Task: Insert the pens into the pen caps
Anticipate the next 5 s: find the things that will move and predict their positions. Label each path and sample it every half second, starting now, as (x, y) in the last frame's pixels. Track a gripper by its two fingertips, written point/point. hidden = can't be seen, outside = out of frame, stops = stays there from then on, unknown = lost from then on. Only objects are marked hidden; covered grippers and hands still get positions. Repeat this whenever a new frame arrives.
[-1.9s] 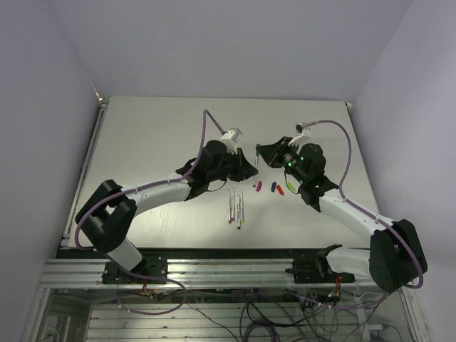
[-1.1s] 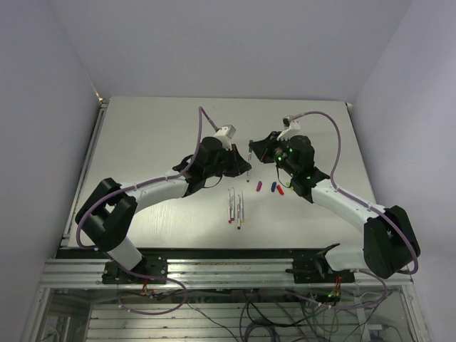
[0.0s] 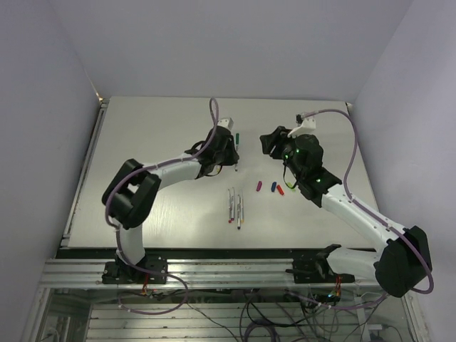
white pen with green end: (237, 154) (232, 157) (227, 160) (225, 162) (225, 162) hidden (225, 162) stops
dark green pen cap: (237, 138) hidden hidden hidden hidden (227, 149) stops
robot's left gripper: (238, 158)/(238, 158) (230, 159)/(230, 159) (223, 164)/(231, 164) (223, 160)/(233, 160) (222, 172)/(232, 173) (224, 195)/(234, 198) (226, 204)/(232, 206) (224, 206)/(231, 208) (223, 209)/(227, 210) (223, 212)/(223, 212) (220, 211)/(220, 211)
robot's right gripper: (262, 136)/(272, 138) (266, 147)/(276, 149) (265, 149)/(276, 151) (266, 149)/(278, 151) (270, 153)/(282, 156) (273, 161)/(284, 163) (274, 162)/(285, 165) (274, 163)/(284, 165) (274, 163)/(284, 165) (275, 167)/(285, 170) (278, 180)/(287, 182)

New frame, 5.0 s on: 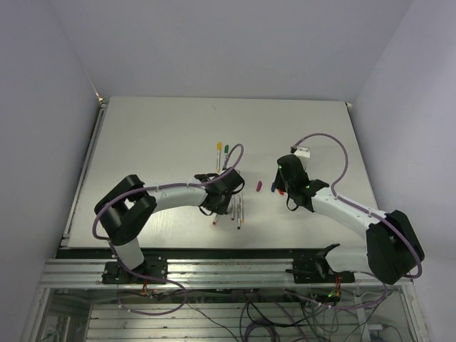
white pen with red end: (221, 209) (222, 193) (224, 189) (224, 188) (225, 187) (228, 186) (240, 181) (255, 175) (261, 171) stops
red pen cap: (280, 190) hidden hidden hidden (279, 190) hidden hidden (271, 143) stops
robot's left gripper: (221, 211)/(221, 211) (223, 196)/(223, 196) (224, 192)/(224, 192) (225, 191)/(225, 191) (225, 190)/(225, 190) (227, 191)/(227, 191) (242, 181)/(242, 181) (259, 179)/(259, 179) (262, 176)/(262, 176) stops
robot's right gripper: (278, 179)/(287, 181) (277, 187)/(285, 189) (280, 187)/(288, 189) (278, 190)/(285, 191) (279, 188)/(281, 188) (279, 187)/(280, 187) (278, 152)/(279, 152) (273, 141)/(274, 141) stops

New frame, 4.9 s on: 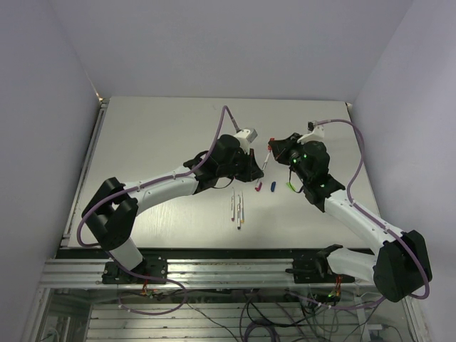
white pen with red end: (263, 168) (263, 168) (264, 168) (262, 166) (261, 167) (259, 165) (257, 162) (250, 158) (234, 158) (211, 157) (211, 157)
red pen cap: (271, 144) (271, 145) (271, 145) (267, 147) (264, 150) (262, 148) (260, 146) (252, 142) (236, 142) hidden hidden
robot's left gripper: (263, 175)/(263, 175) (263, 175)/(263, 175) (263, 174)/(263, 174) (263, 172)/(263, 172) (263, 170)/(263, 170) (259, 166)/(259, 166) (257, 165)/(257, 165) (251, 161)/(251, 161) (236, 161)/(236, 161) (211, 158)/(211, 158) (214, 157)/(215, 157)
robot's right gripper: (272, 142)/(273, 142) (272, 142)/(273, 143) (271, 143)/(272, 143) (268, 145)/(269, 146) (264, 149)/(265, 149) (262, 148)/(263, 148) (259, 148)/(260, 148) (260, 139)/(266, 140) (273, 139)/(281, 141) (274, 148)/(281, 150) (274, 149)/(281, 151)

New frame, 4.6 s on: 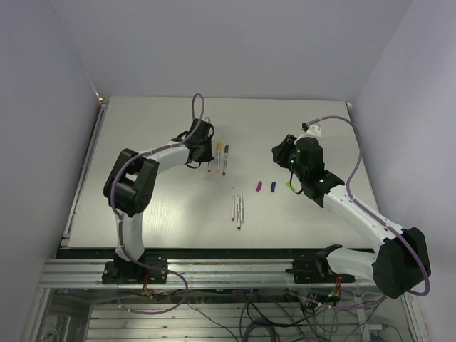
white pen with magenta end: (233, 204) (233, 204) (233, 204) (233, 204) (233, 204) (233, 204) (233, 204) (231, 204) (229, 202) (226, 200) (217, 192)
robot's left gripper: (211, 159)/(211, 159) (214, 158)/(216, 158) (212, 159)/(216, 158) (210, 152)/(214, 151) (230, 188)/(237, 189) (229, 201)/(236, 204) (229, 206)/(236, 208) (227, 207)/(233, 210) (224, 207)/(228, 208) (226, 204)/(226, 204) (217, 198)/(217, 198)
robot's right gripper: (274, 149)/(281, 150) (274, 150)/(280, 152) (274, 151)/(280, 153) (275, 152)/(281, 153) (283, 165)/(287, 166) (284, 168)/(288, 169) (284, 168)/(287, 169) (283, 168)/(286, 169) (282, 170)/(285, 171) (278, 172)/(282, 173) (266, 174)/(271, 175)

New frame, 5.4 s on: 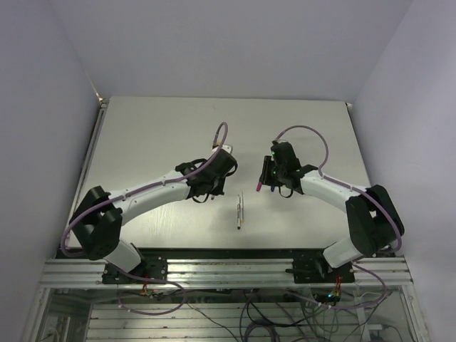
white pen with magenta end: (217, 182) (215, 183) (214, 184) (215, 184) (217, 182) (228, 175) (247, 168) (256, 167) stops
magenta pen cap: (259, 186) (259, 186) (259, 186) (259, 186) (260, 185) (265, 169) (269, 146) (268, 137) (266, 140) (263, 142) (259, 145)
robot's left gripper: (217, 187)/(217, 187) (213, 188)/(213, 188) (214, 188)/(214, 188) (213, 188)/(213, 188) (214, 187)/(214, 187) (225, 181)/(225, 181) (247, 173)/(247, 173) (255, 174)/(255, 174) stops
robot's right gripper: (260, 180)/(266, 180) (255, 186)/(263, 187) (255, 184)/(261, 185) (256, 185)/(262, 185) (259, 185)/(260, 185) (265, 158)/(266, 158) (269, 144)/(270, 144) (270, 135)/(271, 135) (267, 137)/(268, 138) (266, 138)/(267, 139) (261, 145)/(261, 145)

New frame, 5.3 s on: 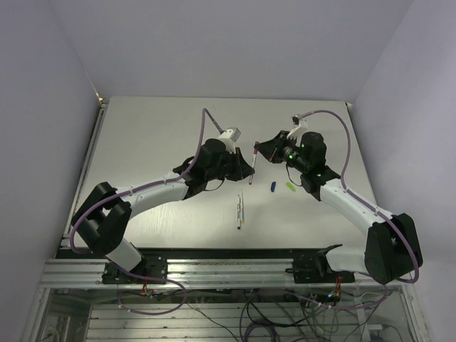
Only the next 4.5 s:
white pen with magenta end: (253, 165) (250, 163) (246, 161) (239, 160) (234, 159) (233, 160) (232, 162) (232, 162) (232, 162) hidden
magenta pen cap: (256, 148) (252, 146) (248, 143) (240, 144) hidden hidden hidden hidden hidden hidden
robot's left gripper: (253, 170)/(253, 170) (249, 167)/(249, 167) (245, 166)/(245, 166) (236, 163)/(236, 163) (237, 162)/(237, 162) (234, 167)/(234, 167) (234, 166)/(235, 166) (232, 166)/(237, 166) (231, 160)/(236, 161) (235, 192)/(241, 194)
robot's right gripper: (256, 147)/(257, 147) (251, 147)/(252, 146) (247, 147)/(248, 147) (249, 138)/(255, 138) (257, 145)/(264, 145) (263, 151)/(270, 151) (264, 154)/(271, 154) (264, 155)/(271, 156) (267, 154)/(275, 155) (279, 162)/(286, 164)

